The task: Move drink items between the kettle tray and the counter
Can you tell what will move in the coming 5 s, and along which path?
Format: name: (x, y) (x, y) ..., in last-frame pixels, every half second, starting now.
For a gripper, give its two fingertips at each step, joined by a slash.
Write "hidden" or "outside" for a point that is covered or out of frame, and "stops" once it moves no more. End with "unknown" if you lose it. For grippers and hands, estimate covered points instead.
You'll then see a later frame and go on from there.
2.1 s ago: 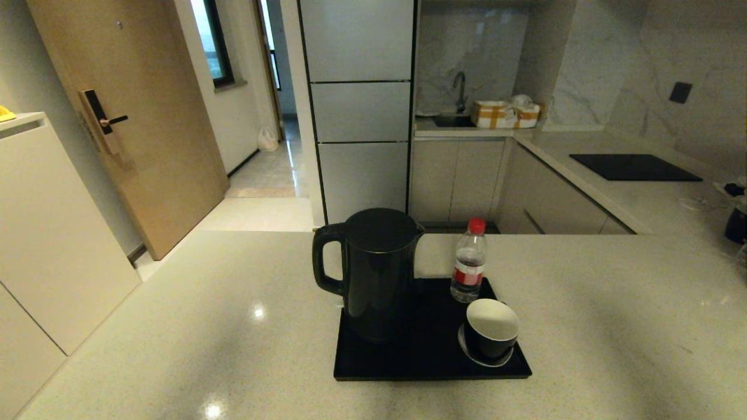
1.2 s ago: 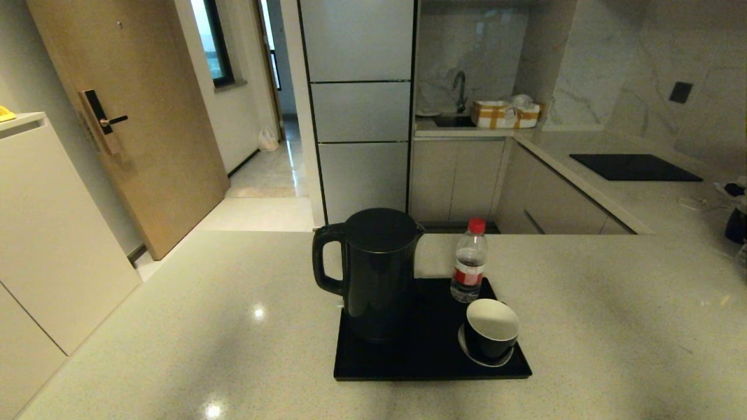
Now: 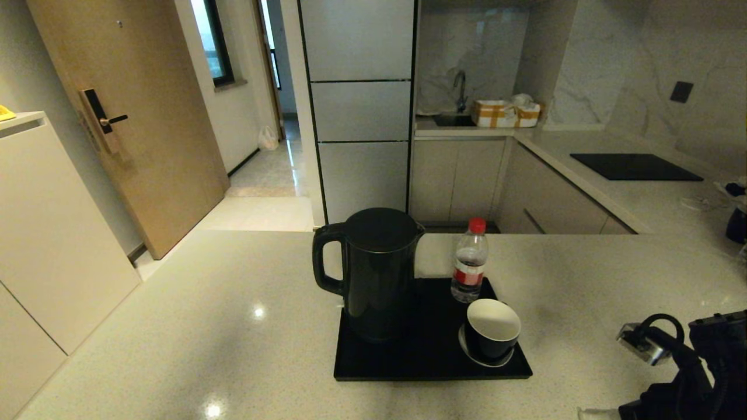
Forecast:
black cup with white interior: (491, 329) (491, 329) (491, 329) (491, 329) (491, 329) (491, 329) (491, 329) (492, 329) (494, 327) (510, 319) (553, 304)
robot's right gripper: (580, 416)/(585, 414) outside/(579, 419) (515, 386)/(556, 369) (475, 378)/(518, 355) (472, 365)/(518, 346) (474, 363)/(522, 345) (465, 340)/(512, 327) (462, 330)/(508, 320) (464, 330)/(504, 320) (470, 326)/(511, 317) (542, 293)/(588, 297)

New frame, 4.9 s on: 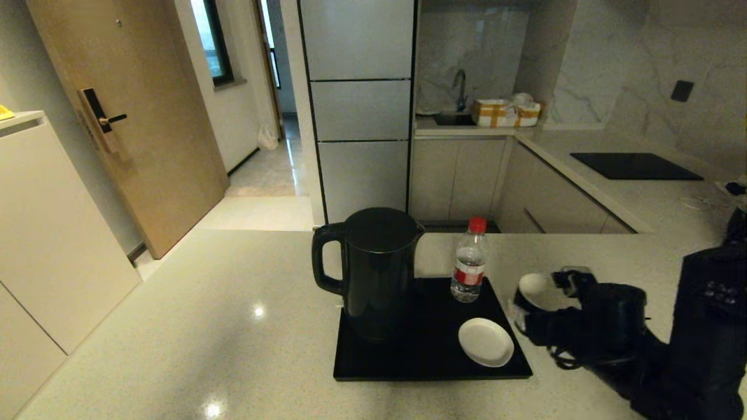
black cup with white interior: (540, 303) (588, 305) (594, 313) stops
robot's right gripper: (511, 303)/(555, 302) (567, 293)/(614, 301) (563, 305)/(612, 313) (561, 304)/(614, 313) (564, 321)/(618, 329) (581, 317)/(640, 325) (645, 267)/(683, 272) (630, 263)/(632, 263) (488, 262)/(519, 262) (456, 262)/(498, 262) (450, 257)/(494, 258)

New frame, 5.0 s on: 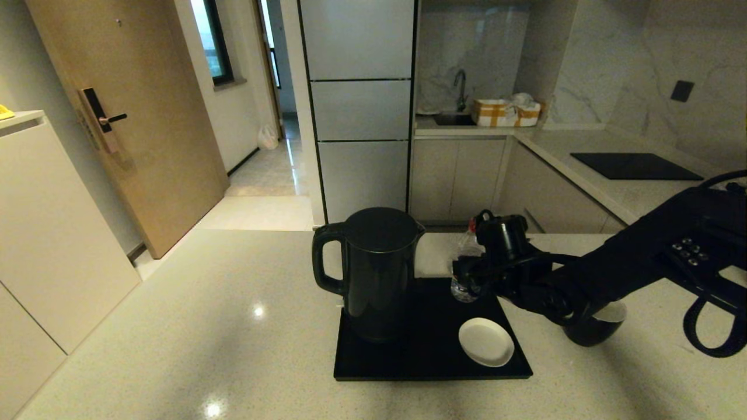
water bottle with red cap: (469, 264) (469, 264) (518, 245) (570, 225) (653, 252) (742, 309) (738, 328) (735, 341) stops
robot's right gripper: (450, 257)/(494, 258) (448, 249)/(492, 251) (461, 251)/(484, 253) (493, 219)/(519, 222) (689, 220)/(729, 231) outside (737, 301)/outside (731, 312)/outside (725, 309)/outside (730, 302)/outside outside

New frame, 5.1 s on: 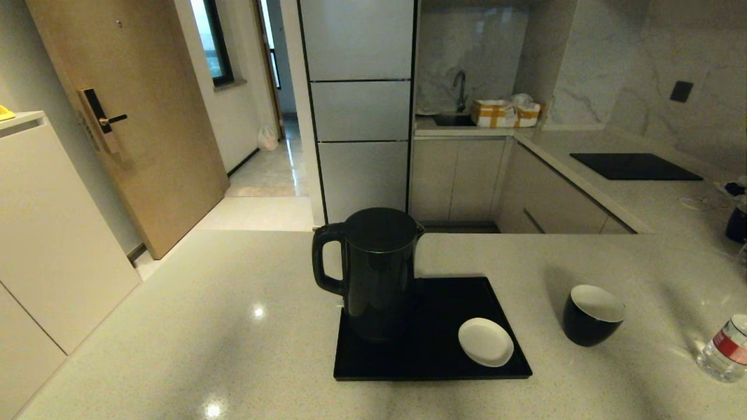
robot's left gripper: outside outside outside outside outside outside outside (83, 377)/(86, 378) (238, 337)/(243, 341) (285, 273)/(318, 285) (280, 263)/(323, 276)

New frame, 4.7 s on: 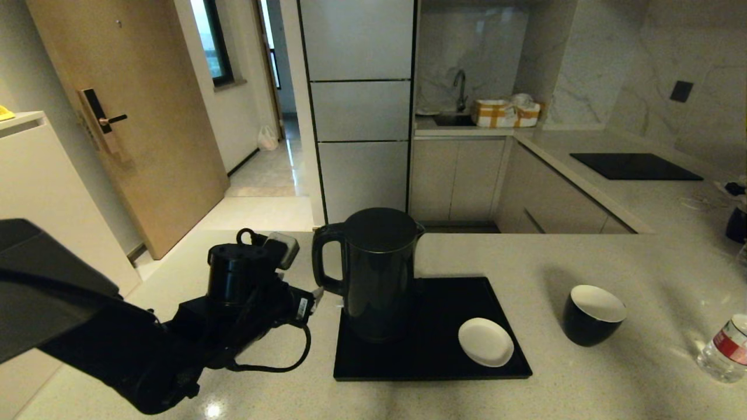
black electric kettle: (373, 273) (373, 273) (373, 273) (375, 272) (376, 272) (373, 273) (343, 258) (300, 266) (257, 296) (234, 299) (244, 298)
robot's left gripper: (283, 269)/(322, 282) (285, 256)/(330, 269) (297, 249)/(342, 261) (301, 250)/(339, 259) (318, 254)/(328, 256) (317, 251)/(328, 253) (293, 231)/(304, 231) (224, 247)/(237, 245) (183, 289)/(195, 288) (181, 318)/(199, 318) (173, 315)/(213, 315)

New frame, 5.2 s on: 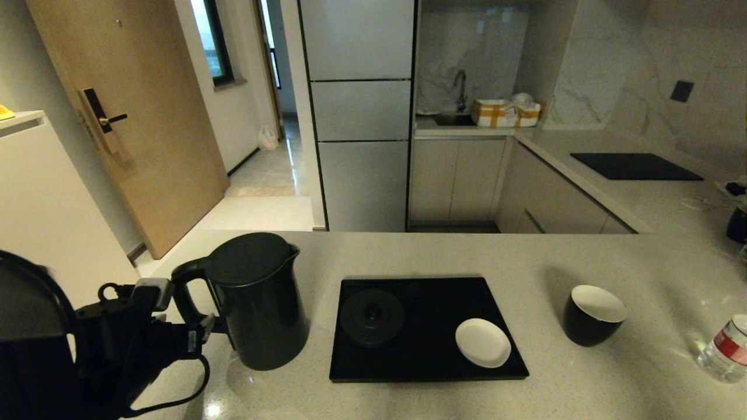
robot's left gripper: (173, 311)/(218, 312) (185, 305)/(236, 309) (169, 311)/(227, 316) (137, 304)/(205, 309) (21, 222)/(79, 214) outside outside outside stops

